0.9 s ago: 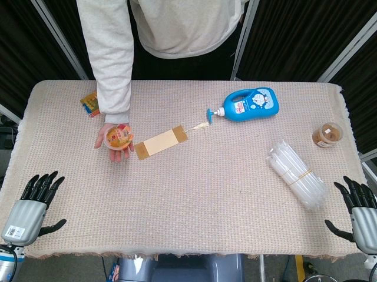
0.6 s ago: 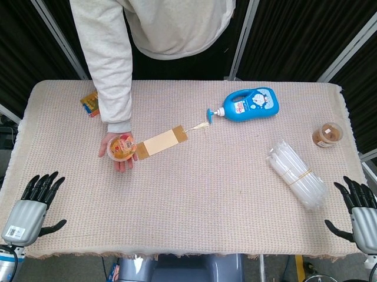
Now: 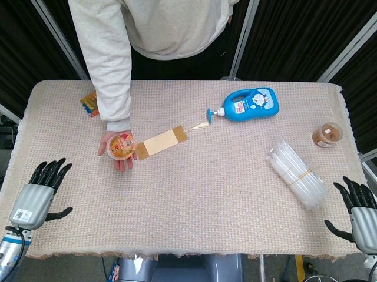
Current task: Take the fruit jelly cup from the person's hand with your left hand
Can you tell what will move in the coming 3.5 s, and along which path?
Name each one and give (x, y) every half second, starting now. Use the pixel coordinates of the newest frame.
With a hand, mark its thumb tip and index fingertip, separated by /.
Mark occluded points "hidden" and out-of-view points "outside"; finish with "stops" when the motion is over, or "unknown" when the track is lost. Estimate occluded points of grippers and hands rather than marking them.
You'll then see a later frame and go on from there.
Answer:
orange fruit jelly cup: (121, 146) (120, 147) (120, 146) (121, 145) (119, 150) (105, 175) (101, 191) (110, 195)
left robot hand: (72, 208)/(71, 164) (92, 180)/(98, 136) (117, 169)/(126, 129) (127, 164)/(131, 131) (129, 163)/(131, 136) (115, 188)/(118, 163) (109, 202)/(113, 179) (108, 207)/(116, 176)

